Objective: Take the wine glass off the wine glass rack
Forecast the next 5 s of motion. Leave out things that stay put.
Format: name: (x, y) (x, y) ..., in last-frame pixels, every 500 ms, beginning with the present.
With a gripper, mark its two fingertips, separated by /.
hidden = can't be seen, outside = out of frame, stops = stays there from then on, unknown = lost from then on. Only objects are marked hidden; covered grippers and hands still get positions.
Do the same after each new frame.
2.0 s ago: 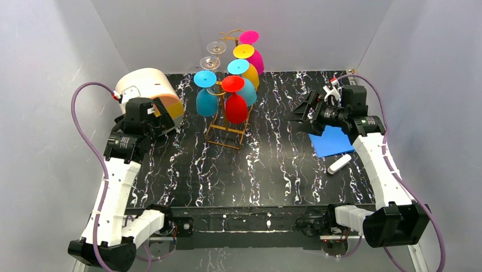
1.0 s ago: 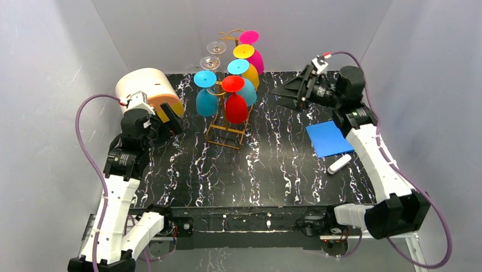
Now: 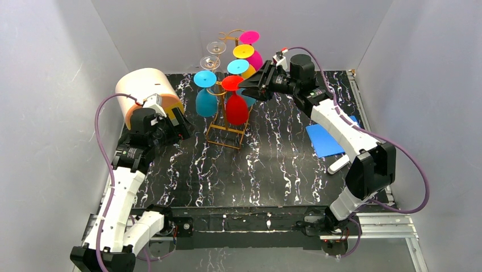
red wine glass: (235, 101) (235, 100) (234, 100) (236, 100) (238, 100) (234, 99) (233, 98) (240, 94) (249, 104) (259, 133) (252, 150)
robot's left gripper: (175, 134)/(194, 127) (175, 135)/(193, 128) (175, 134)/(191, 129) (178, 133)/(190, 130) (183, 133)/(186, 132) (181, 134)/(188, 132) (174, 133)/(186, 130) (165, 133)/(186, 126) (172, 131)/(192, 125) (206, 140)/(221, 138) (241, 151)/(249, 153)
robot's right gripper: (239, 85)/(242, 91) (238, 82)/(239, 83) (239, 81)/(240, 84) (241, 81)/(242, 82) (241, 78)/(242, 79) (240, 81)/(240, 81) (238, 79)/(238, 79) (250, 76)/(250, 76) (260, 94)/(260, 94) (266, 131)/(266, 131) (257, 147)/(257, 147)

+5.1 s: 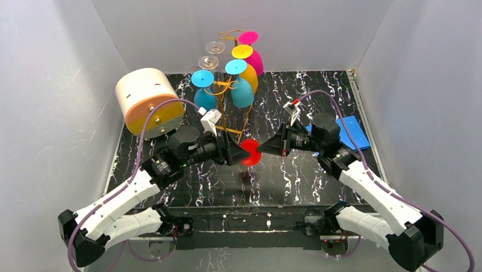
red wine glass: (250, 153) (248, 149) (247, 148) (248, 149) (249, 150) (245, 157) (244, 162) (248, 163) (253, 165) (255, 165) (264, 156)
robot's left gripper: (240, 151)/(249, 153) (247, 155)/(248, 155) (250, 158)/(251, 158) (252, 156)/(255, 157) (257, 161)/(257, 161) (246, 178)/(246, 179) (240, 185)/(240, 186) (243, 190)/(242, 191) (245, 190)/(244, 192) (243, 190)/(243, 191) (241, 182)/(240, 193)
robot's right gripper: (257, 147)/(257, 147) (257, 146)/(257, 146) (255, 149)/(255, 149) (256, 147)/(256, 147) (258, 147)/(259, 144) (273, 125)/(285, 128) (266, 131)/(272, 135) (261, 131)/(262, 135) (262, 142)/(261, 147) (260, 145)/(260, 145) (258, 149)/(258, 149)

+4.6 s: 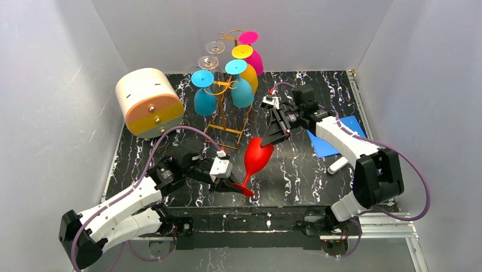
red wine glass: (255, 165) (265, 155) (276, 145) (286, 135) (290, 118) (284, 113) stops
robot's left gripper: (244, 190)/(243, 191) (241, 185)/(240, 192) (229, 161)/(237, 185) (197, 145)/(220, 154) (181, 149)/(206, 150) (182, 155)/(207, 154) (182, 156)/(206, 154) (182, 156)/(207, 154) (180, 155)/(205, 152) (180, 153)/(206, 151) (183, 153)/(208, 151)
robot's right gripper: (260, 144)/(260, 145) (259, 148)/(259, 148) (257, 141)/(257, 141) (285, 123)/(285, 123) (284, 105)/(284, 105) (276, 105)/(276, 105) (272, 104)/(272, 104) (271, 104)/(271, 104) (274, 107)/(275, 106) (272, 103)/(279, 102) (258, 81)/(270, 84)

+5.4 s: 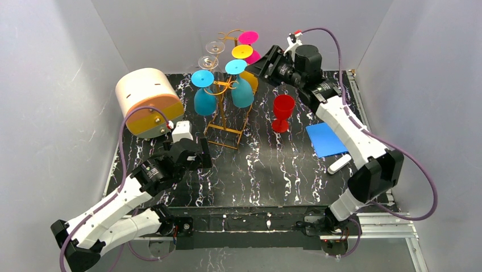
robot's right gripper: (246, 68)/(255, 74) (243, 63)/(247, 67) (242, 63)/(243, 65) (243, 65)/(243, 65) (244, 63)/(245, 64) (245, 64)/(245, 65) (244, 64)/(244, 64) (248, 63)/(248, 63) (251, 61)/(251, 61) (256, 63)/(256, 63) (256, 62)/(256, 62)

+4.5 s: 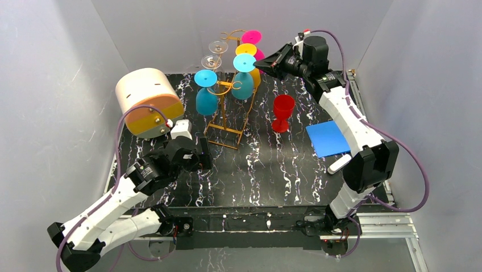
light blue wine glass: (243, 77) (247, 88) (252, 98) (255, 109) (254, 127) (252, 145) (250, 149) (250, 150) (249, 150) (251, 148) (250, 143)
robot's left gripper: (187, 158)/(212, 156) (187, 156)/(211, 154) (189, 156)/(214, 155) (204, 151)/(226, 151) (238, 145)/(249, 146) (250, 147)/(251, 147) (250, 150)/(250, 150) (253, 154)/(254, 154) (250, 155)/(256, 158) (254, 156)/(258, 157) (256, 154)/(258, 154)
robot's right gripper: (255, 64)/(255, 64) (256, 61)/(256, 61) (261, 74)/(261, 74) (266, 106)/(266, 106) (266, 132)/(266, 132) (261, 142)/(261, 142) (258, 142)/(258, 143) (255, 144)/(255, 144) (253, 143)/(253, 143) (254, 138)/(254, 138) (257, 135)/(257, 135)

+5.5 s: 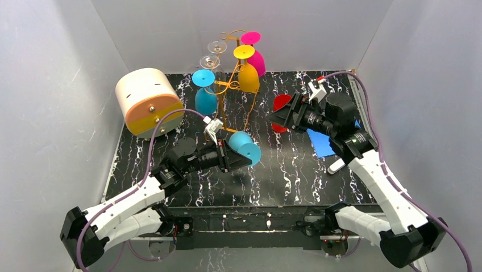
light blue wine glass: (244, 147) (239, 142) (247, 151) (250, 155) (251, 157) (253, 157) (255, 157) (256, 158) (256, 159) (258, 156) (267, 150)
robot's left gripper: (251, 160)/(252, 161) (242, 169)/(242, 170) (243, 182)/(243, 183) (240, 183)/(240, 185) (238, 186)/(238, 187) (242, 185)/(242, 186) (242, 184)/(241, 186) (241, 184)/(241, 186) (240, 175)/(239, 193) (233, 164)/(239, 186) (209, 146)/(229, 159)
robot's right gripper: (267, 116)/(278, 121) (267, 123)/(274, 127) (262, 122)/(264, 126) (247, 138)/(246, 140) (256, 131)/(255, 132) (258, 135)/(258, 135) (259, 137)/(258, 137) (260, 138)/(260, 138) (258, 141)/(258, 141) (261, 139)/(261, 139) (271, 135)/(271, 135)

